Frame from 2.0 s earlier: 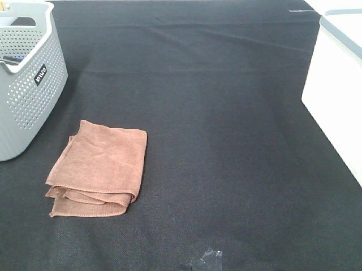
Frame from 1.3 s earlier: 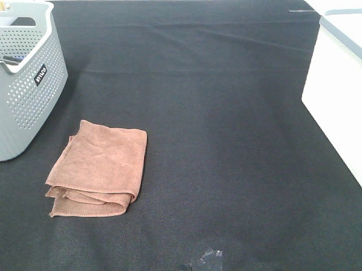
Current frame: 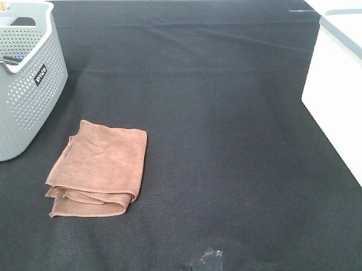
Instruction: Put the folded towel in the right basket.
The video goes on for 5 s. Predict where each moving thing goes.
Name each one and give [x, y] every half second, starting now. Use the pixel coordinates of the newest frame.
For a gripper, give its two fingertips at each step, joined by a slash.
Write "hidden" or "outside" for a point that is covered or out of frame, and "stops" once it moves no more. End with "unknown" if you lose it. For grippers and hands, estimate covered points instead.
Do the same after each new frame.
black robot gripper: outside outside outside outside outside outside [176, 121]/[229, 137] [142, 147]/[185, 168] [136, 143]/[176, 164] [122, 136]/[156, 159] [86, 139]/[121, 159]

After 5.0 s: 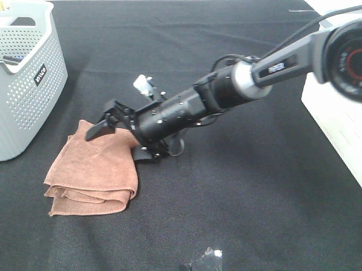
folded brown towel: [94, 168] [126, 134] [164, 95] [229, 50] [337, 6] hidden [360, 37] hidden hidden hidden hidden
black robot gripper: [86, 139]/[121, 159] [115, 110]/[142, 125] [151, 75]/[169, 85] [180, 47]/[191, 53] outside outside outside outside outside outside outside

